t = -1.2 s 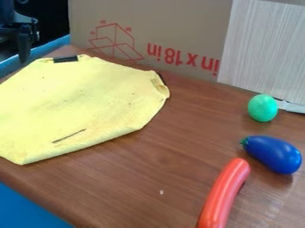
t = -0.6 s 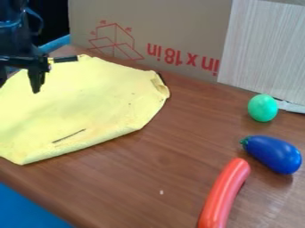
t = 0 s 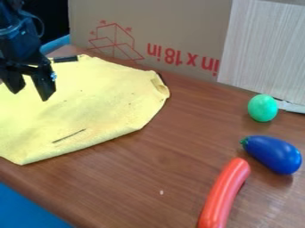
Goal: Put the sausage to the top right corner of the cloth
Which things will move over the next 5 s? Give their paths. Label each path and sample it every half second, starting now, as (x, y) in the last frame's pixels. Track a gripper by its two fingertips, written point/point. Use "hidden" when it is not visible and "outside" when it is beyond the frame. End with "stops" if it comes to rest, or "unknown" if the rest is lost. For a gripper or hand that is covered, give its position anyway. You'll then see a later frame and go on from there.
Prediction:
red toy sausage: (223, 196) (223, 196) (223, 196) (223, 196) (223, 196) (223, 196) (223, 196) (221, 195) (218, 193) (179, 162) (125, 111)
black robot gripper: (15, 93)/(45, 100) (22, 103)/(49, 113) (38, 108)/(67, 121) (54, 113)/(86, 130) (70, 119)/(104, 138) (117, 134)/(156, 155) (164, 154)/(209, 176) (183, 177)/(228, 198) (188, 198)/(226, 220) (149, 177)/(186, 195) (95, 128)/(130, 138)

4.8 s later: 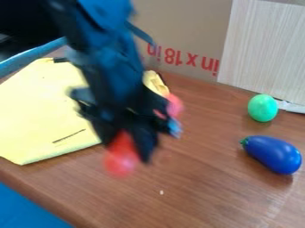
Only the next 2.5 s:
red toy sausage: (142, 132) (103, 88) (88, 75) (97, 67) (122, 71) (125, 87)
black robot gripper: (108, 147)/(146, 162) (79, 105)/(108, 109) (71, 90)/(96, 90) (86, 82)/(109, 79) (113, 88)/(135, 84) (113, 89)/(145, 84)

